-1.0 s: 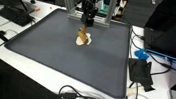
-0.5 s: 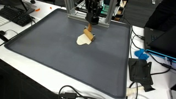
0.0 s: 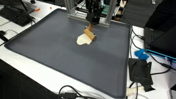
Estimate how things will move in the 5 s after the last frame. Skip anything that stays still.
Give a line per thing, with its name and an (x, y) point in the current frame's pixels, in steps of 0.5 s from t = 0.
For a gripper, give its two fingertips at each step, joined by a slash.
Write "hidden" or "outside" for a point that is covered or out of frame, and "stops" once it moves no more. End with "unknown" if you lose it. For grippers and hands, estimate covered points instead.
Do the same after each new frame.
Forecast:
wooden dough roller: (90, 32) (89, 31) (88, 28) (88, 22) (92, 14) (95, 8) (98, 4) (99, 3) (100, 3) stops
black robot gripper: (89, 21)/(93, 24) (88, 20)/(92, 22) (86, 17)/(91, 19) (87, 9)/(92, 11) outside outside outside outside outside outside outside

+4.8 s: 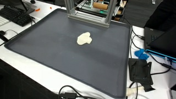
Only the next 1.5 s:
black robot gripper: outside (98, 1)/(103, 3) (98, 2)/(103, 3) (98, 7)/(103, 3)

